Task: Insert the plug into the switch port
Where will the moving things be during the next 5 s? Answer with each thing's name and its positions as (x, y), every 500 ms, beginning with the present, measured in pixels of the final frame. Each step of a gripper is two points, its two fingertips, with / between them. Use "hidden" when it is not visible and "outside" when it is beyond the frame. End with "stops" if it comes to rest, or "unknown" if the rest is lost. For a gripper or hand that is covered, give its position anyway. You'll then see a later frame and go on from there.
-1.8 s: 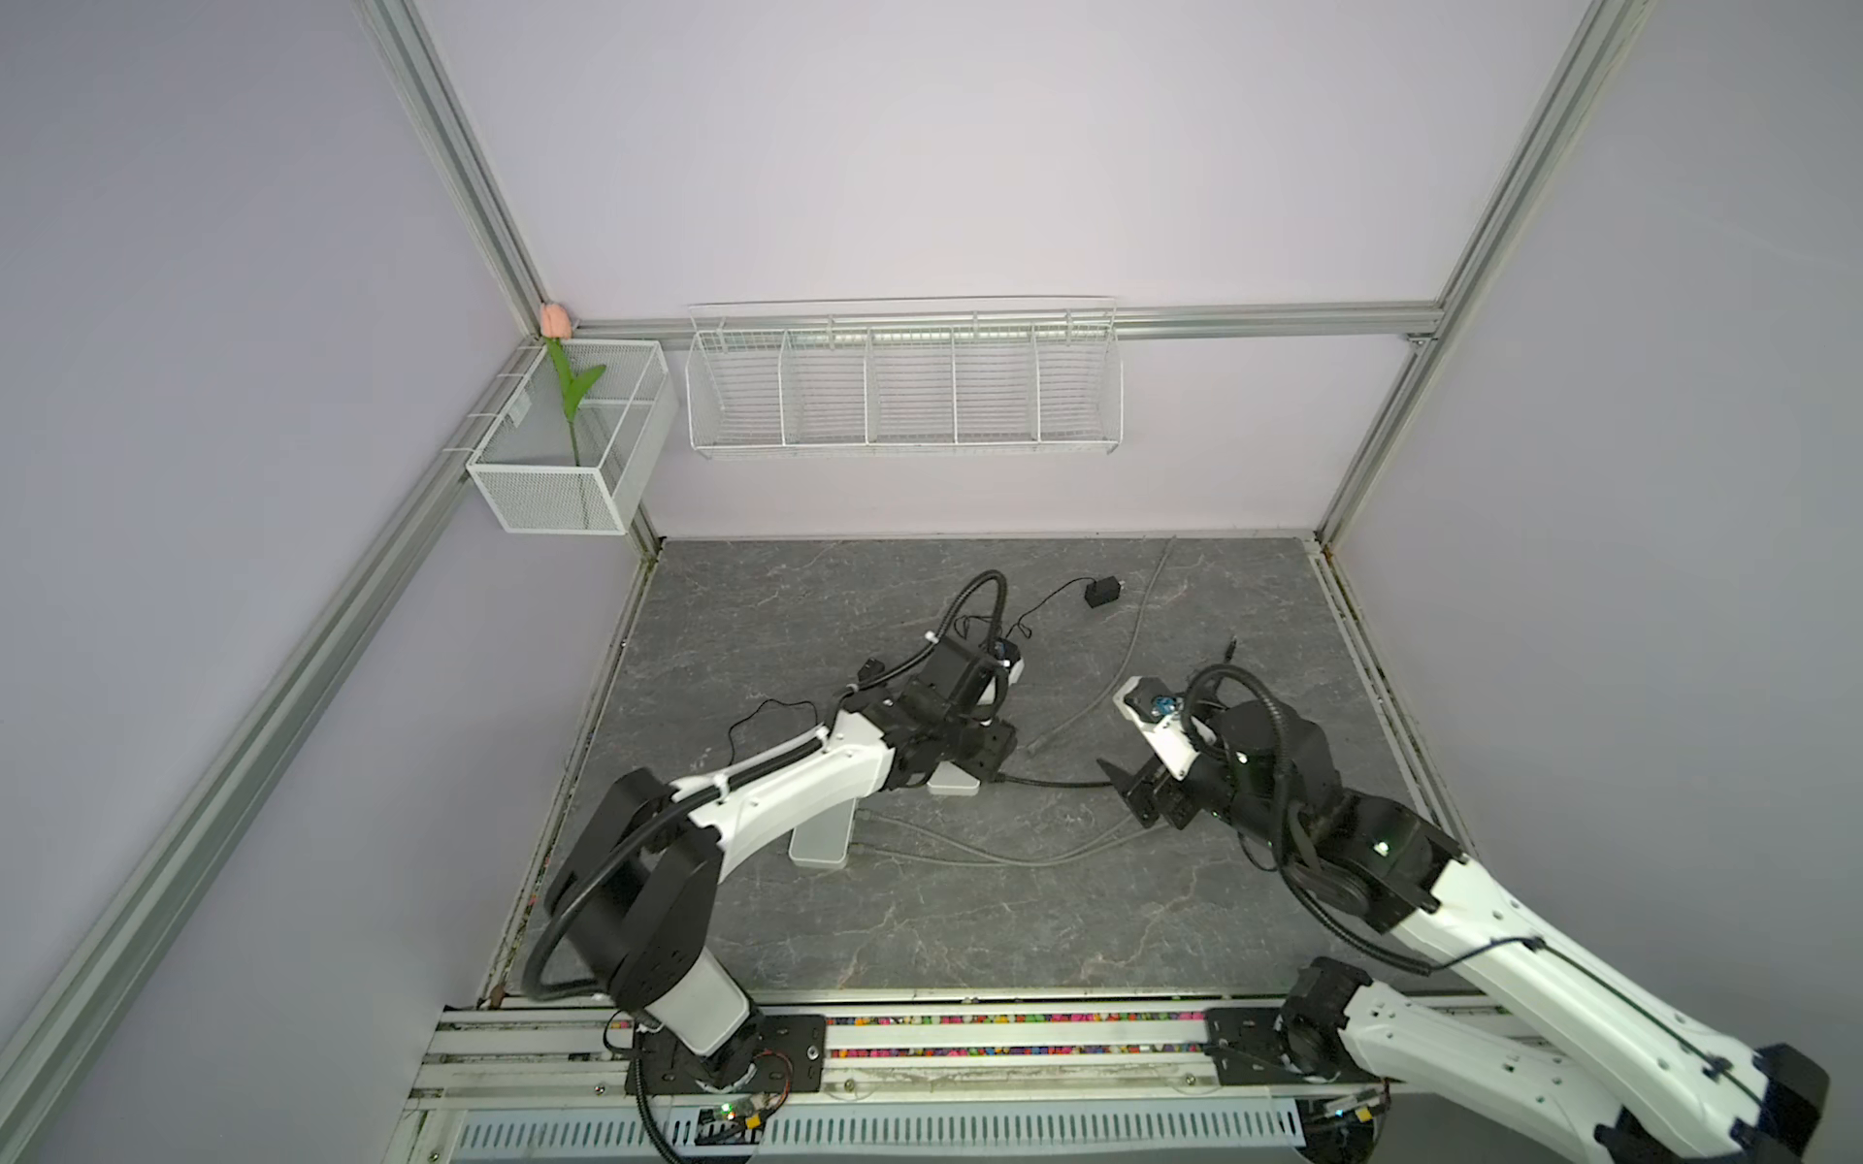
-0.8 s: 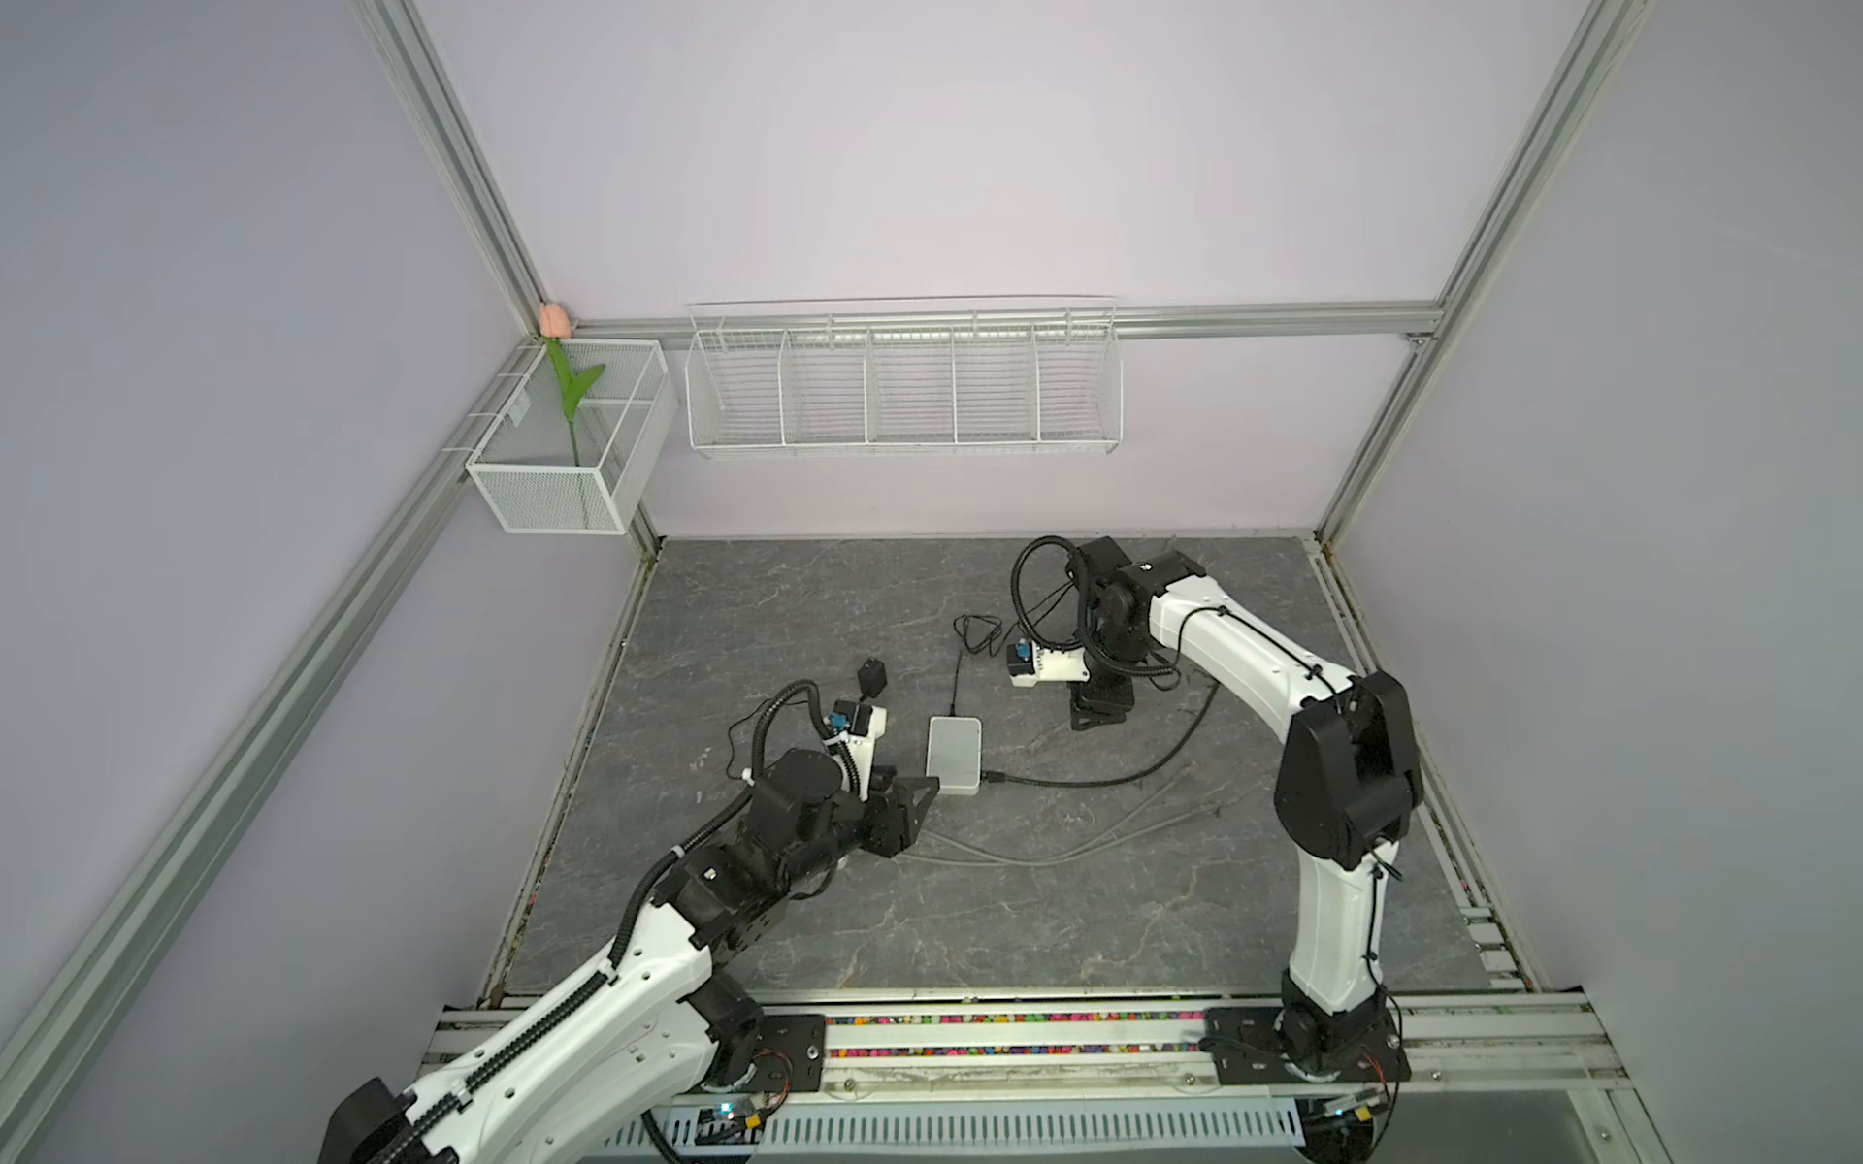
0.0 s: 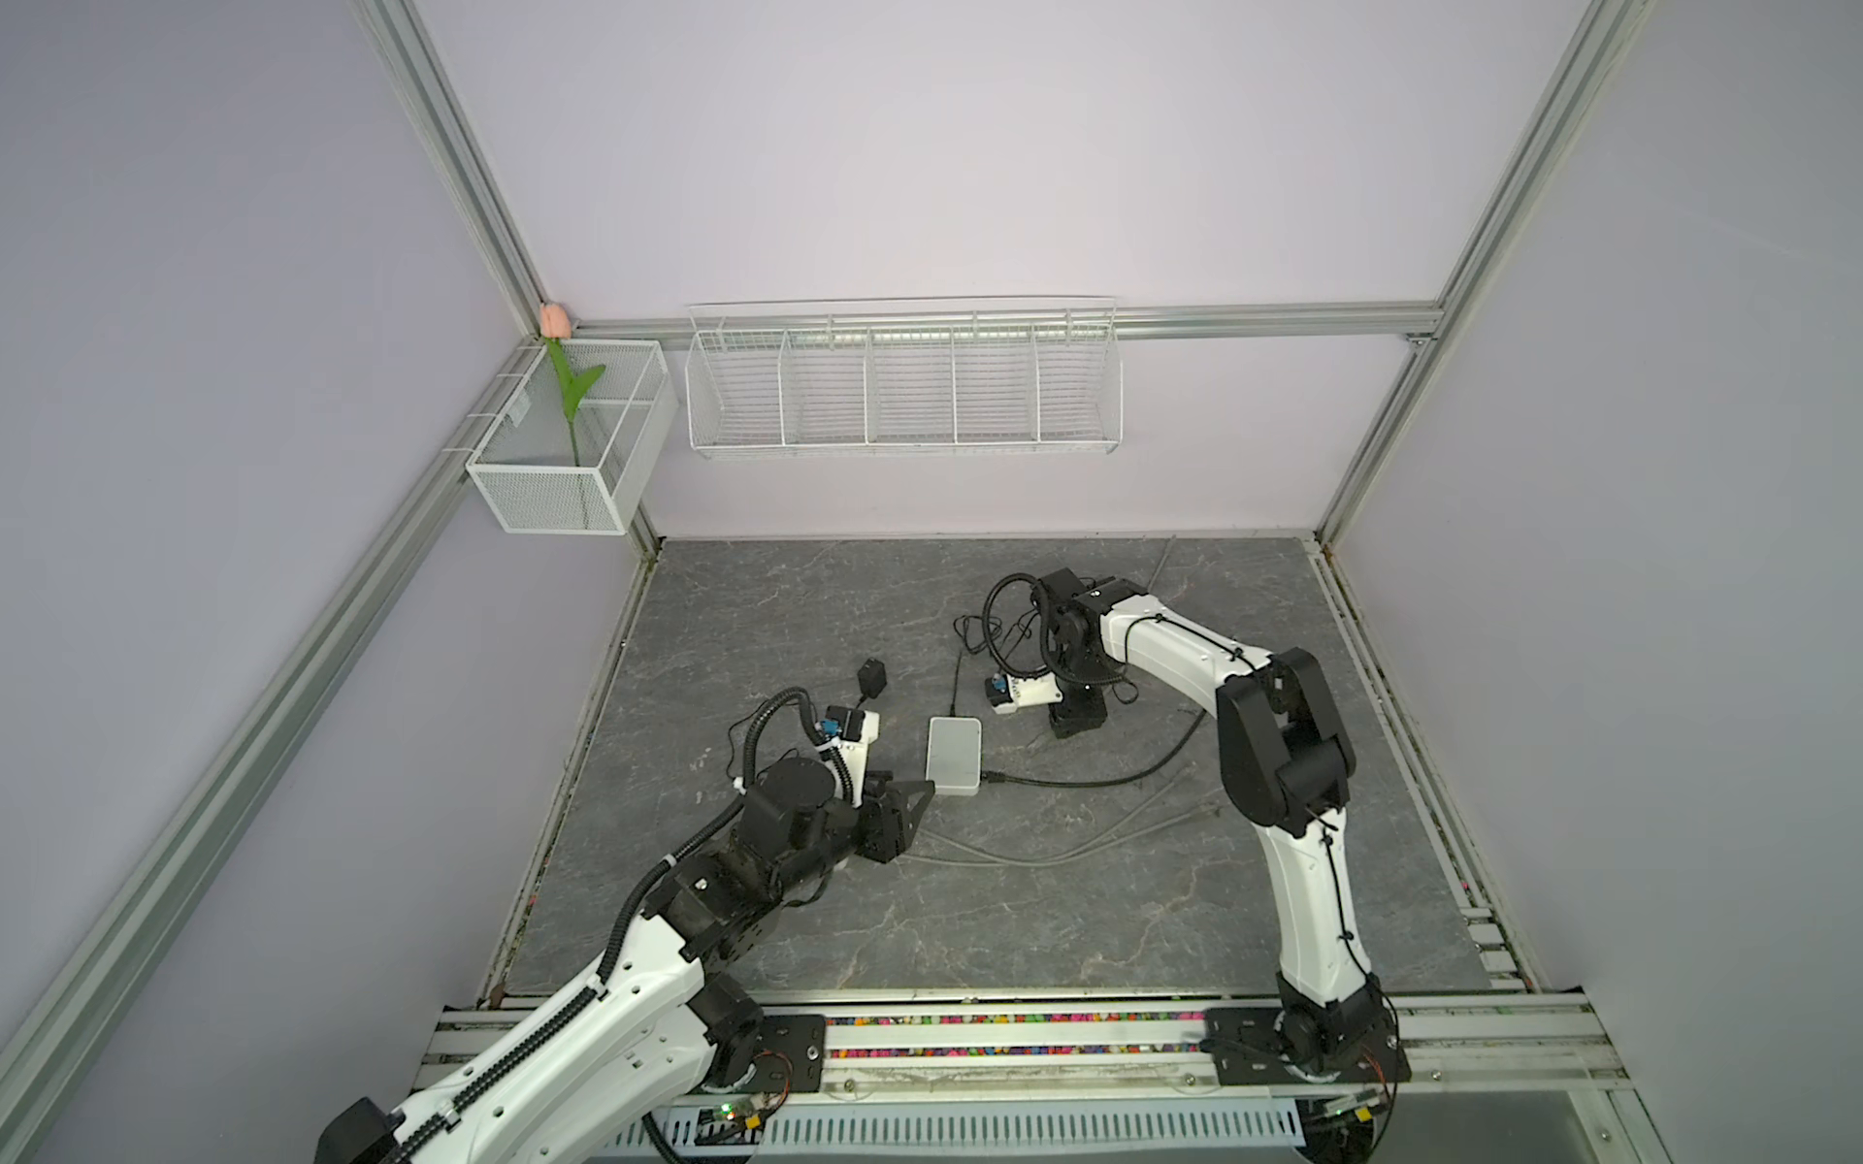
grey ethernet cable: (1121, 661) (1121, 661) (1144, 675) (1161, 692) (1161, 695) (1161, 698) (1147, 722) (1138, 727) (1133, 730) stops
left gripper: (894, 774)/(934, 786) (888, 774)/(929, 789) (885, 771)/(926, 789) (887, 766)/(924, 780) (884, 758)/(915, 770) (879, 745)/(905, 757) (879, 725)/(905, 748) (914, 701)/(934, 730) (922, 701)/(939, 733) (930, 701)/(944, 736) (937, 701)/(949, 739)
right gripper: (1057, 736)/(1059, 710) (1057, 739)/(1054, 719) (1051, 733)/(1051, 722) (1045, 732)/(1048, 724) (1045, 736)/(1048, 727) (1045, 739)/(1048, 730) (1022, 762)/(1025, 754) (1007, 768)/(1010, 760) (1000, 771)/(1003, 762) stops

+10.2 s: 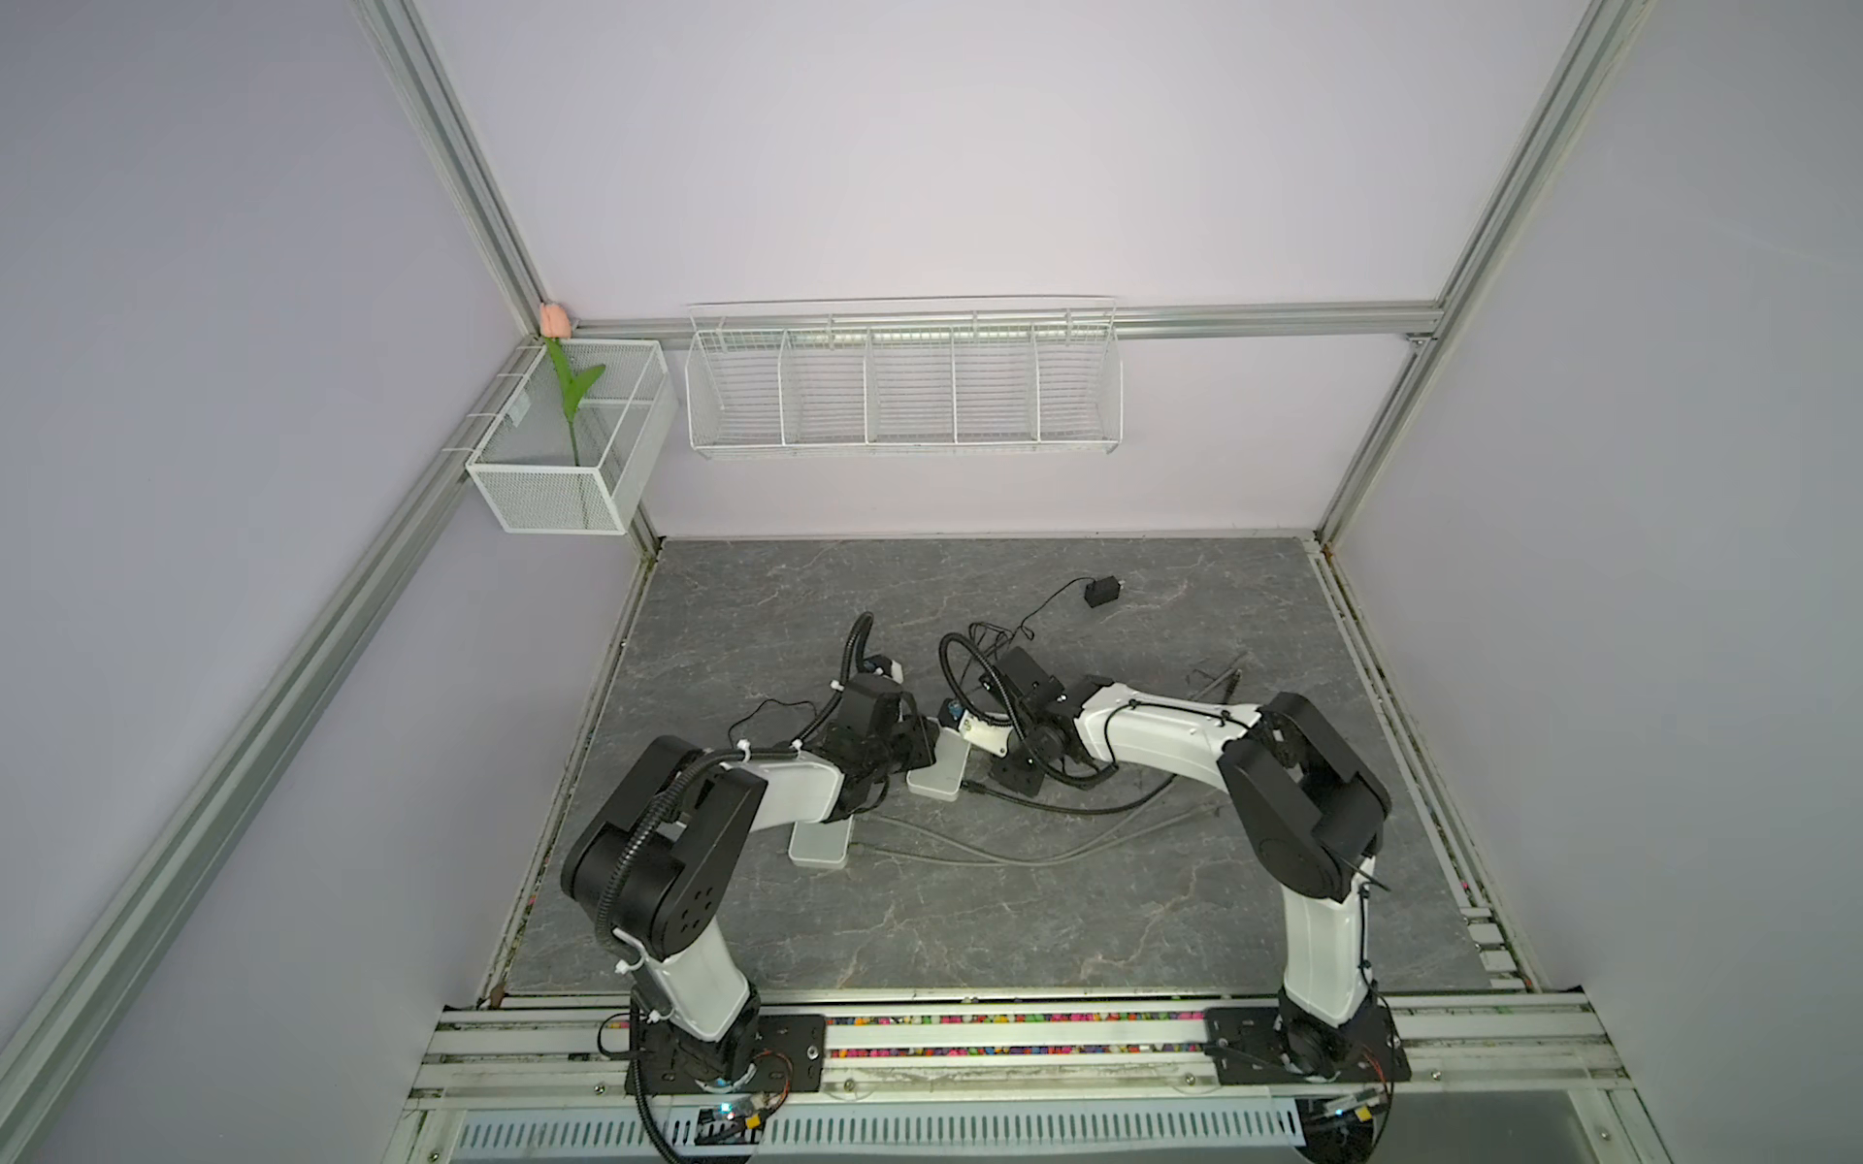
grey ethernet cable: (1124, 733) (1118, 721) (1113, 710) stops
black ethernet cable: (1132, 797) (1135, 775) (1130, 758) (1121, 745) stops
left gripper: (929, 722)/(934, 754) (923, 725)/(931, 758) (914, 718)/(926, 750) (902, 704)/(920, 733) (847, 684)/(877, 694) (775, 693)/(821, 690) (732, 711)/(793, 707) (705, 722)/(774, 707) (690, 727)/(766, 707) (694, 737)/(768, 718) (698, 747)/(771, 728)
right gripper: (993, 780)/(996, 771) (990, 765)/(993, 756) (984, 738)/(997, 725) (972, 698)/(1004, 678) (1014, 687)/(1057, 665) (1090, 679)/(1144, 665) (1179, 688)/(1238, 683) (1231, 705)/(1297, 703) (1261, 722)/(1333, 722) (1260, 739)/(1336, 740) (1259, 757)/(1339, 759)

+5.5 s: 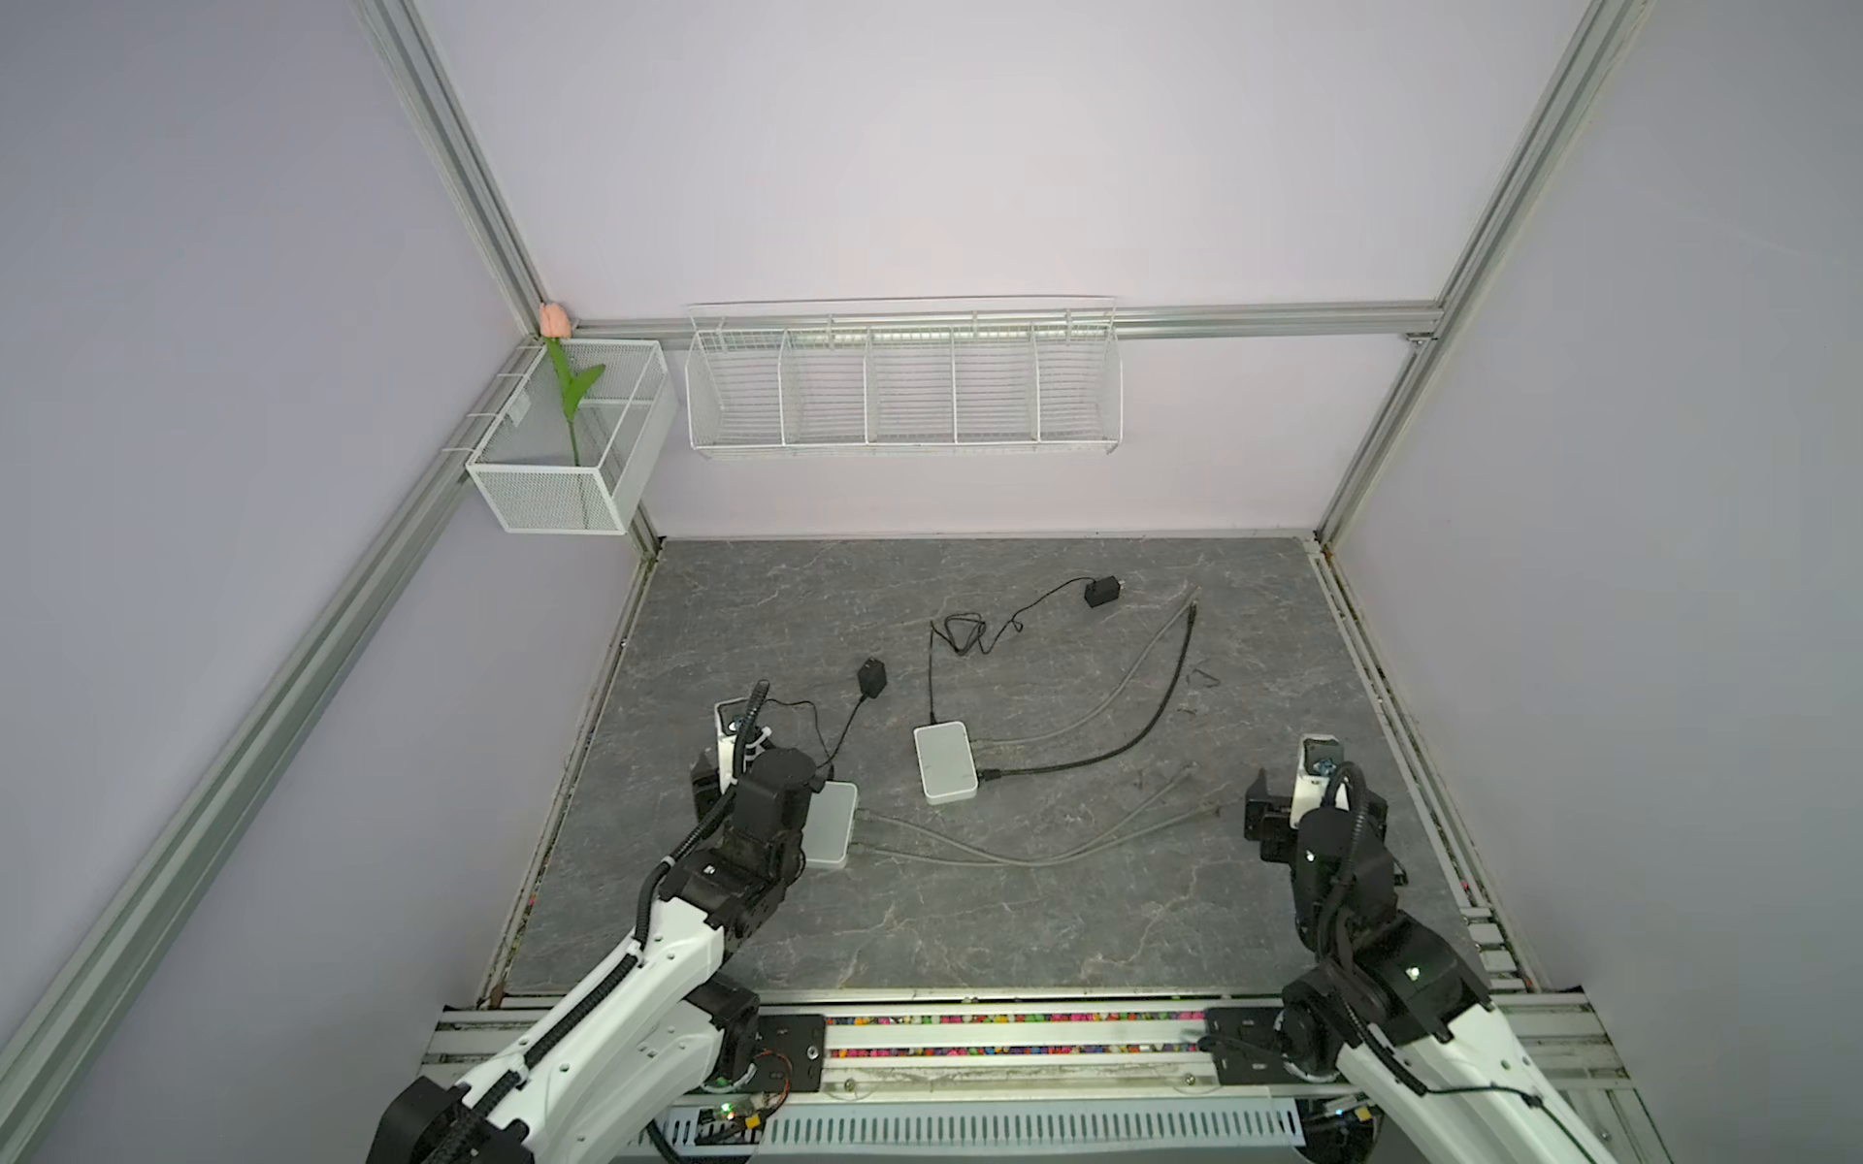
left gripper: (702, 757)/(774, 739) (696, 768)/(777, 751) (692, 768)/(773, 750) (672, 770)/(753, 745) (653, 779)/(737, 744) (632, 789)/(721, 739) (624, 785)/(712, 734) (642, 769)/(731, 726) (648, 761)/(736, 720) (646, 754)/(732, 711) (645, 748)/(729, 705)
right gripper: (1258, 774)/(1342, 777) (1237, 777)/(1324, 777) (1232, 771)/(1320, 769) (1238, 755)/(1325, 758) (1244, 747)/(1331, 754) (1261, 741)/(1347, 756) (1257, 737)/(1341, 752) (1242, 728)/(1326, 742) (1235, 718)/(1320, 727) (1237, 709)/(1320, 720) (1237, 701)/(1318, 715)

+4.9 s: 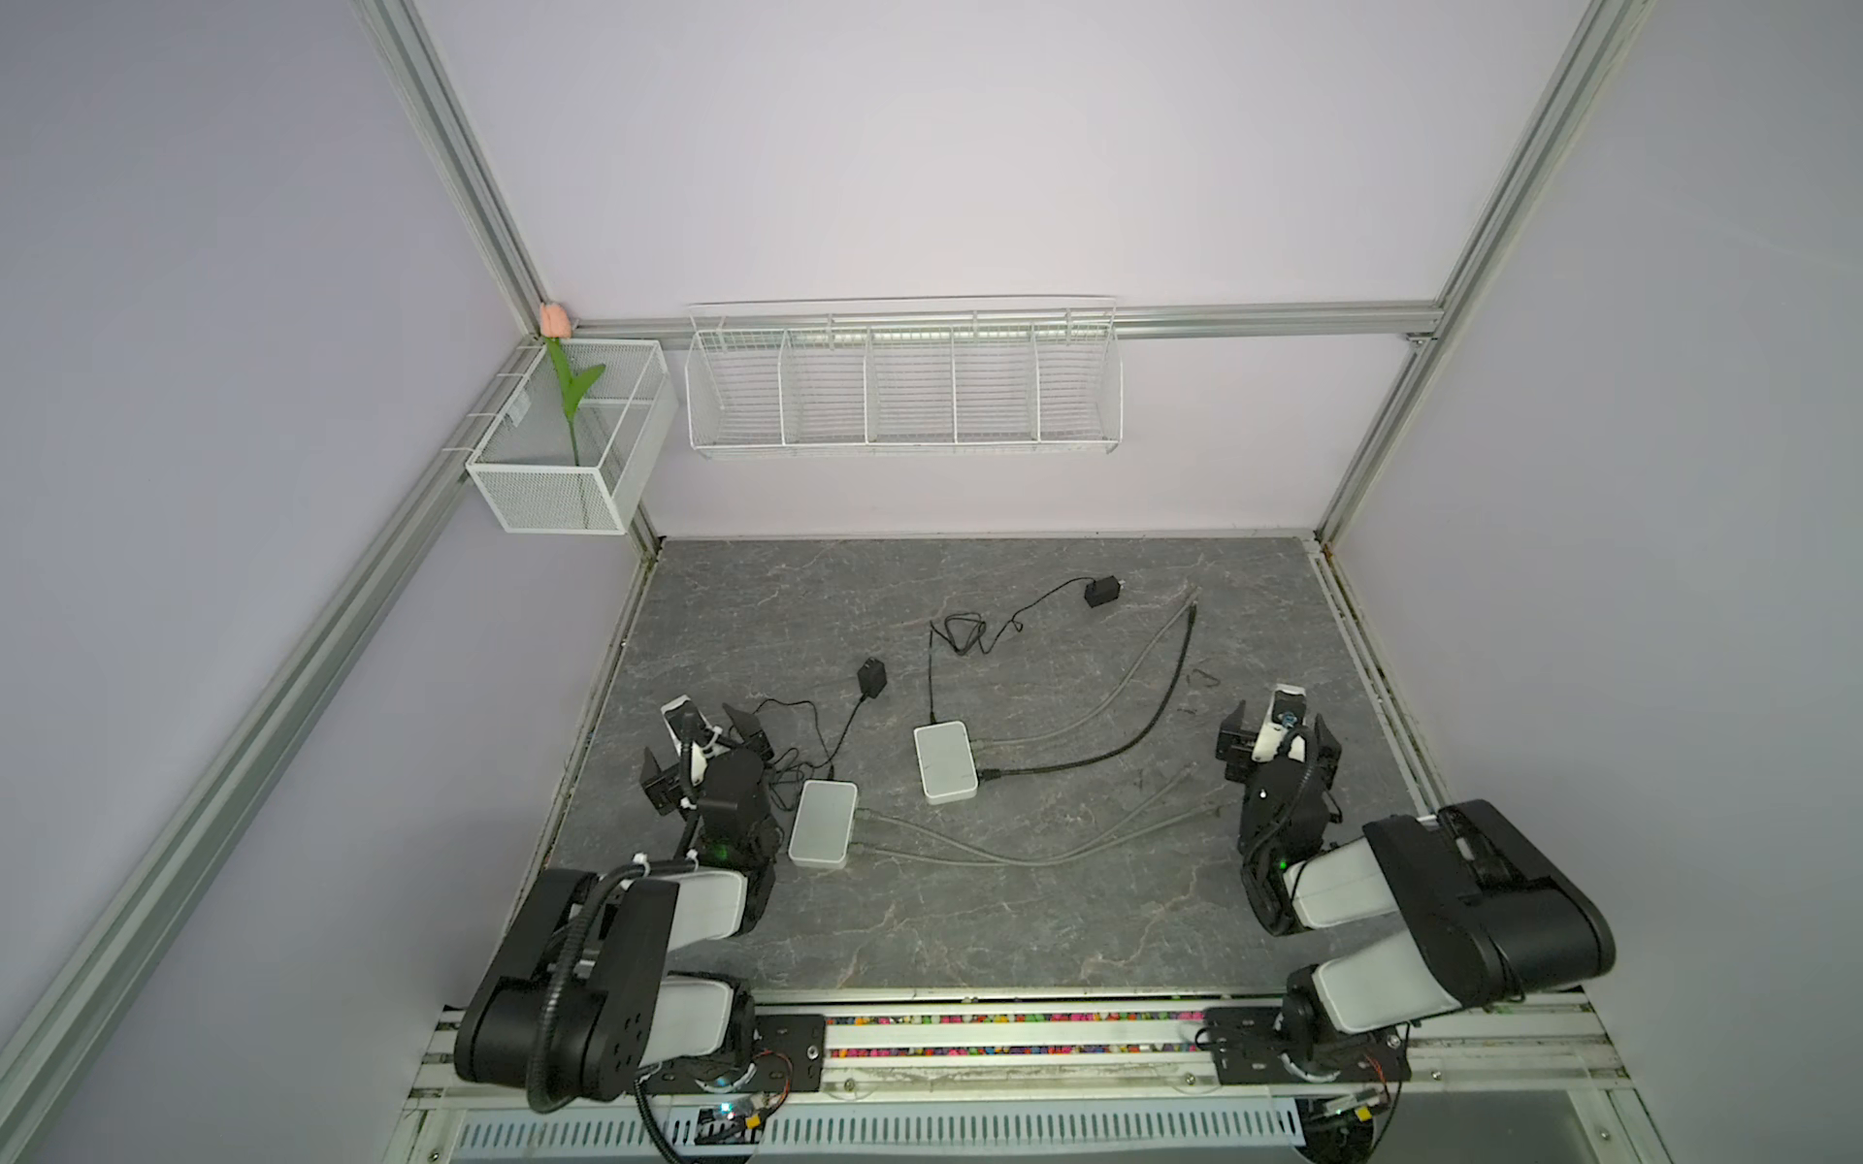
left gripper: (643, 748)/(728, 704) (651, 748)/(732, 707) (694, 727)/(778, 712) (695, 687)/(775, 673) (681, 678)/(763, 666) (696, 687)/(777, 678) stops

